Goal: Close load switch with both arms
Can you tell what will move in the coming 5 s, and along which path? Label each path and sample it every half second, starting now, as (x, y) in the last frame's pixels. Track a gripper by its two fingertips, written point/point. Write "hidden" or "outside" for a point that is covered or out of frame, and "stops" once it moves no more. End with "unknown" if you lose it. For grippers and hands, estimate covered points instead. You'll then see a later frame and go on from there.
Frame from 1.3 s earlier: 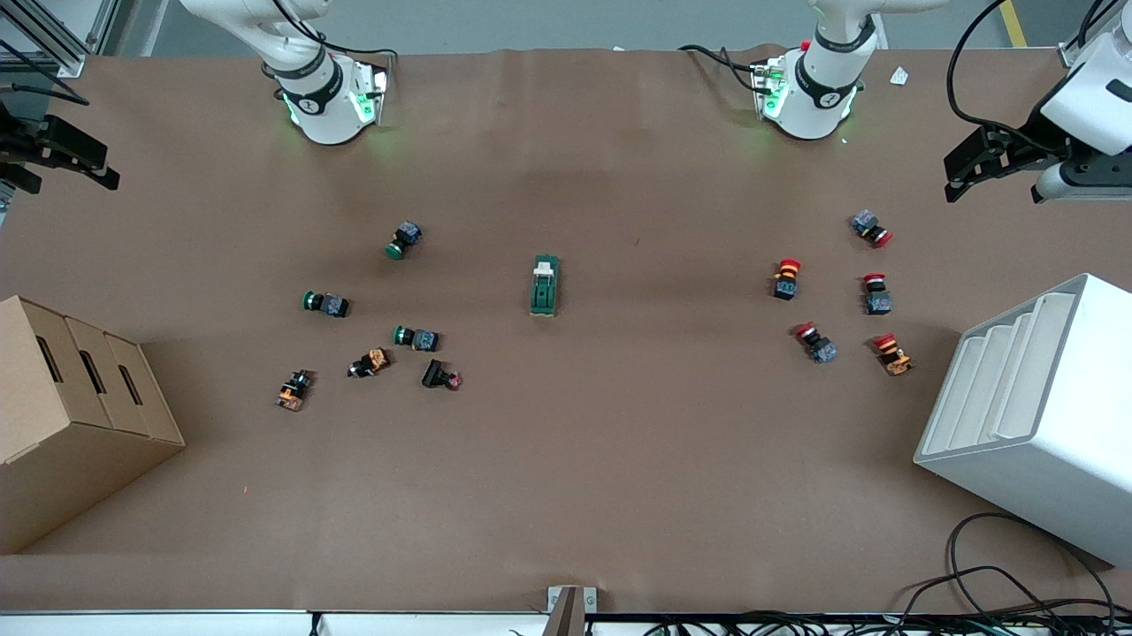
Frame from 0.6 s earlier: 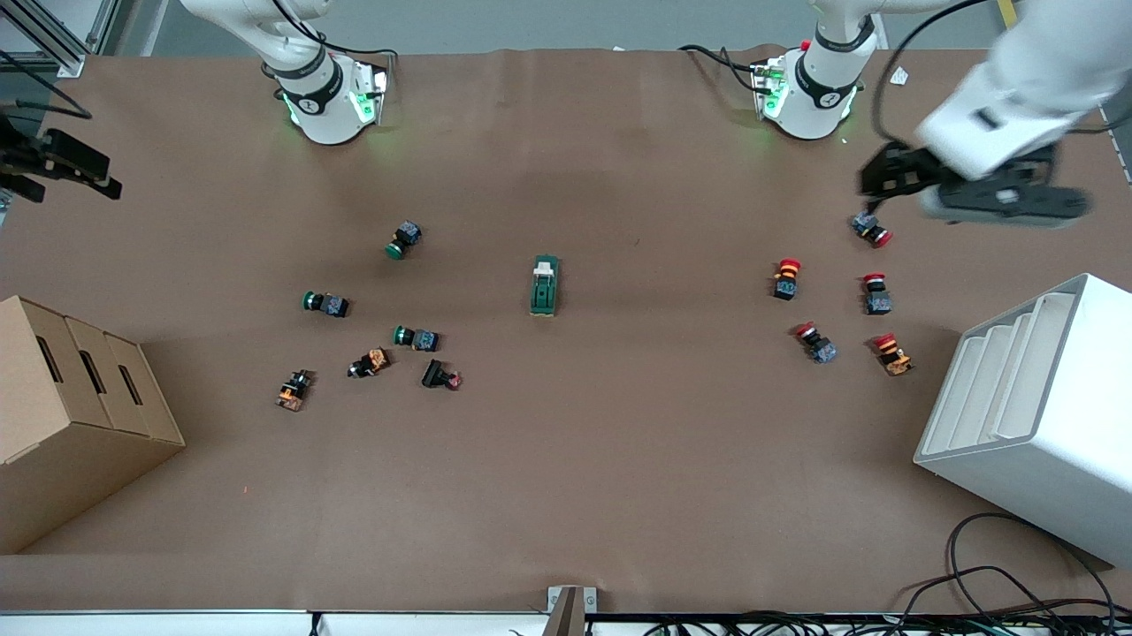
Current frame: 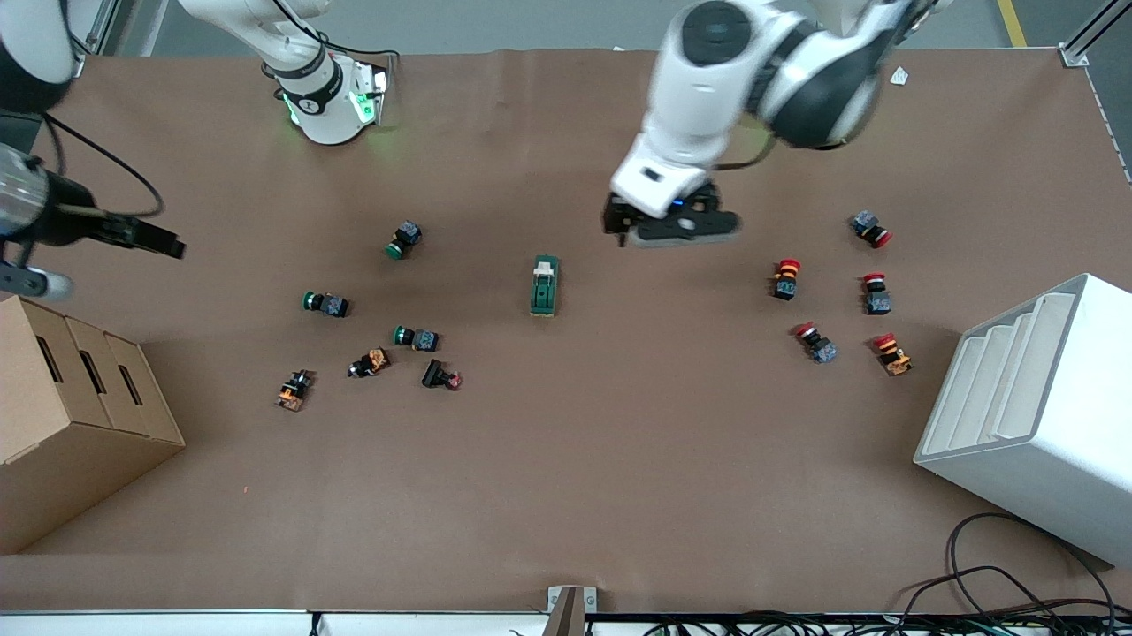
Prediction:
robot's left gripper: (620, 242)/(678, 237) (556, 232)/(603, 219) (527, 232)/(569, 224) (528, 256)/(572, 254) (533, 266)/(576, 266) stops
robot's right gripper: (126, 239)/(185, 253) (281, 261)/(320, 303) (407, 285)/(437, 327) (488, 284)/(517, 319) (528, 268)/(558, 298) (542, 252)/(571, 281) (544, 258)/(572, 287) (541, 265)/(568, 296) (540, 283)/(566, 316) (544, 295)/(570, 328) (540, 301)/(563, 338)

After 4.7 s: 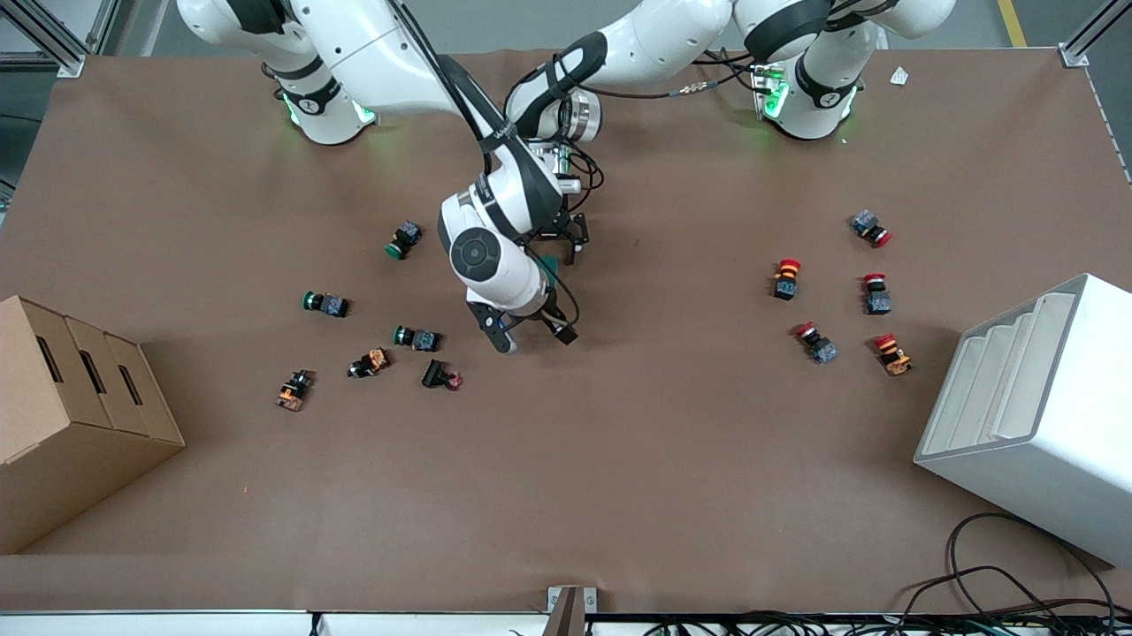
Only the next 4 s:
robot's left gripper: (528, 267)/(570, 267) (528, 268)/(570, 267) (526, 273)/(569, 271) (504, 271)/(549, 259) (540, 289)/(594, 271) (703, 327)/(770, 306) (842, 307)/(917, 286) (911, 236)/(988, 229) (915, 207)/(990, 207)
robot's right gripper: (545, 298)/(570, 332) (505, 337)/(529, 377) (358, 377)/(399, 404) (139, 368)/(198, 372) (86, 341)/(150, 343) (83, 330)/(149, 331) (84, 273)/(150, 272) (71, 210)/(140, 209) (70, 206)/(139, 204)

